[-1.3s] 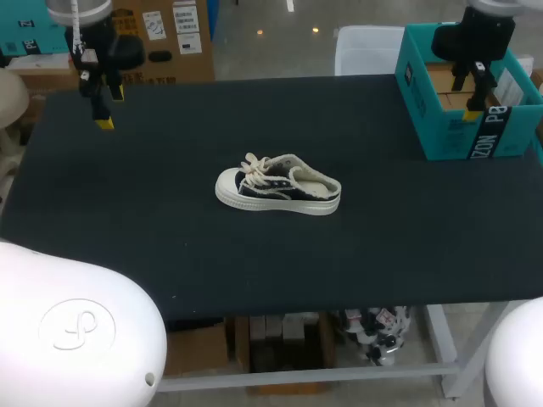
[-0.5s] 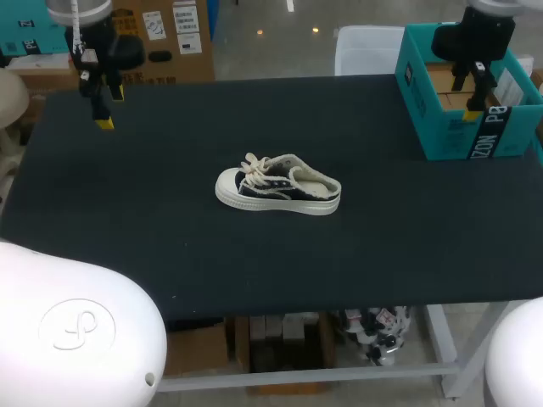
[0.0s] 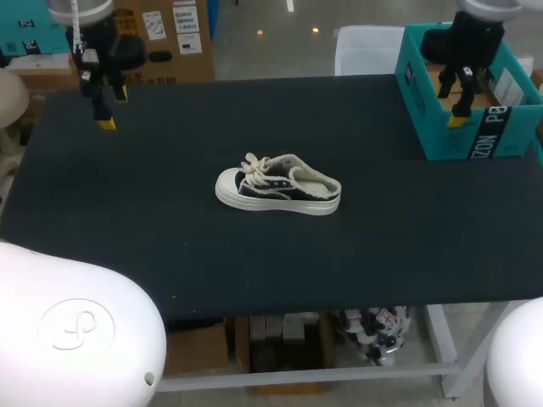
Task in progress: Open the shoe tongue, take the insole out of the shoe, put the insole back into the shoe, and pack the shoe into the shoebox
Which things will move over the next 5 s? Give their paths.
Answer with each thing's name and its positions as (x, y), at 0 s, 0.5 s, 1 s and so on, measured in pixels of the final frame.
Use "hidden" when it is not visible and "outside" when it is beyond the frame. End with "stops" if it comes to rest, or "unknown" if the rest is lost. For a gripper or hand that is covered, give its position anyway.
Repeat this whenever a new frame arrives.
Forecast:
robot's left gripper: (117, 108) (130, 107) (142, 109) (151, 118) (156, 117) (177, 107) (191, 109) (209, 109) (211, 112) stops
robot's right gripper: (448, 106) (417, 123) (377, 145) (364, 159) (363, 156) (351, 169) (342, 180) (339, 185) (336, 189) (327, 194) (329, 198)

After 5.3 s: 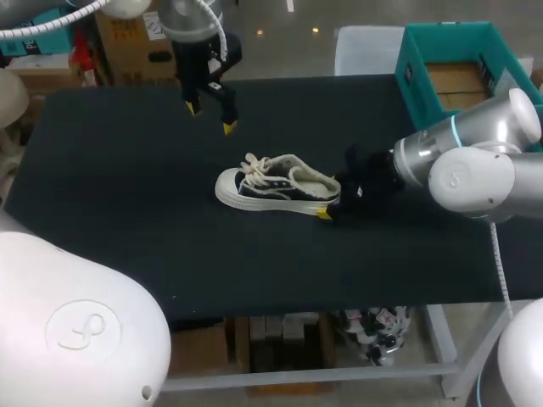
robot's left gripper: (213, 115) (212, 117) (237, 115) (263, 130) (278, 148) (285, 159) (287, 167) (288, 170) (275, 160) (242, 155) (231, 156)

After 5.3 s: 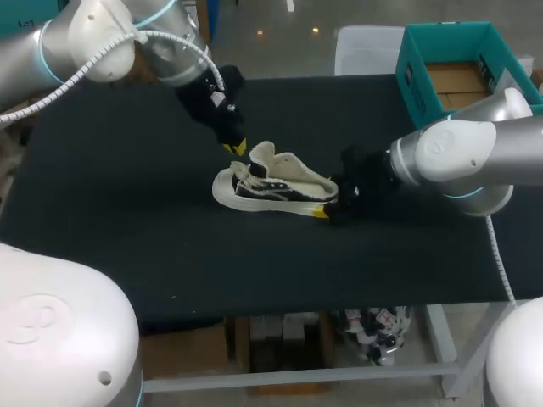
robot's left gripper: (238, 147) (259, 132) (273, 144) (283, 163) (286, 177) (281, 187) (280, 186) (282, 188) (282, 197) (284, 200) (284, 201)

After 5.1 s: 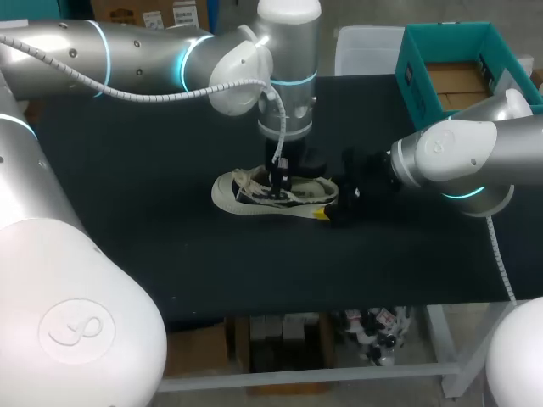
blue and white insole: (277, 193) (277, 193) (277, 193) (277, 193) (277, 193) (277, 193) (278, 192) (279, 191) (279, 189) (281, 186) (284, 180)
robot's left gripper: (284, 202) (284, 201) (284, 202) (282, 198) (280, 197) (280, 196) (284, 194) (285, 189) (284, 189) (289, 183) (294, 164)

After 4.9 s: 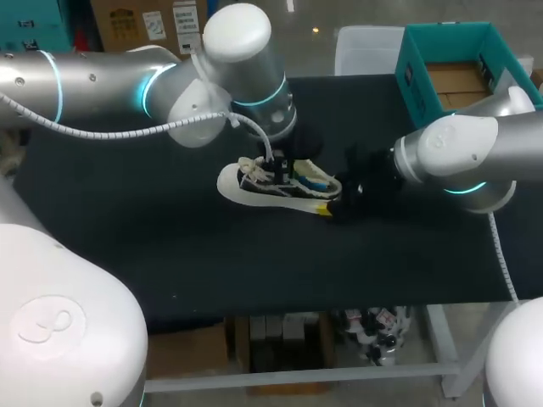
blue and white insole: (283, 182) (287, 173) (294, 160) (296, 144) (286, 128) (273, 112) (256, 104) (233, 106) (211, 109) (192, 113) (185, 116)
robot's left gripper: (292, 169) (296, 158) (297, 146) (297, 125) (292, 102) (269, 91) (248, 91) (218, 92) (199, 99) (182, 107) (176, 110)
robot's right gripper: (327, 196) (325, 198) (325, 198) (325, 198) (325, 198) (332, 193) (333, 169) (314, 158) (300, 155) (288, 158) (287, 162)

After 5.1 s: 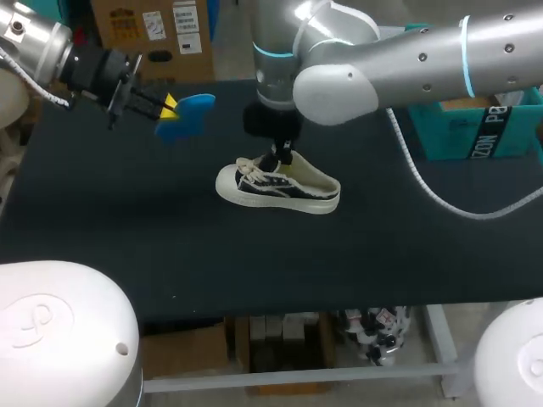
black and white canvas shoe: (278, 183) (288, 175) (296, 175) (293, 192) (289, 197) (288, 199) stops
blue and white insole: (184, 117) (185, 117) (184, 117) (188, 124) (201, 132) (210, 138) (218, 145) (228, 154) (241, 166) (245, 168) (255, 178)
robot's left gripper: (175, 110) (176, 109) (175, 107) (177, 116) (188, 122) (196, 127) (208, 133) (219, 145) (231, 156) (236, 157) (245, 168)
robot's right gripper: (288, 162) (301, 154) (312, 156) (309, 175) (307, 182) (303, 188) (314, 182) (336, 182) (346, 187) (346, 193) (343, 202)

